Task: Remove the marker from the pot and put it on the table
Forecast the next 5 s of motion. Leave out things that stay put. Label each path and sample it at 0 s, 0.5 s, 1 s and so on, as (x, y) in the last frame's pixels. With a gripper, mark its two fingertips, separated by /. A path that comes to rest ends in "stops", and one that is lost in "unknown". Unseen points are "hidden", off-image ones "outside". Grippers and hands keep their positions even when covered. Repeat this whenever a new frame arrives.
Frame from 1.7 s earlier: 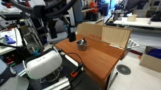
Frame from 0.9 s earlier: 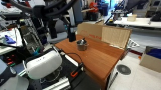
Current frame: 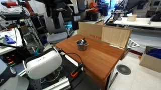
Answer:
gripper: (76, 30)/(59, 30) (79, 21)/(64, 21) (82, 21)/(69, 21) (78, 25)/(70, 23) (83, 25)/(74, 23) (86, 30)/(78, 28) (90, 34)/(82, 32) (90, 35)/(82, 33) (88, 36)/(80, 34) (88, 39)/(81, 38) (88, 40)/(82, 39)

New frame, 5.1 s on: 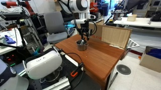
black and white marker: (82, 42) (83, 42) (84, 40) (85, 38) (89, 38) (92, 38) (94, 41) (95, 46) (97, 49) (98, 50) (97, 51)
gripper: (88, 40)/(83, 39) (87, 40)/(85, 39) (87, 39)/(86, 39) (90, 34)/(89, 34) (96, 28)/(95, 28) (98, 31)/(97, 31) (100, 37)/(98, 37) (100, 42)/(98, 42) (102, 46)/(100, 45) (105, 46)/(101, 45) (109, 45)/(99, 43)

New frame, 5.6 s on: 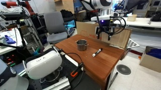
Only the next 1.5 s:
gripper: (109, 41)/(99, 39) (105, 31)/(95, 30) (102, 30)/(93, 29) (102, 30)/(93, 29)

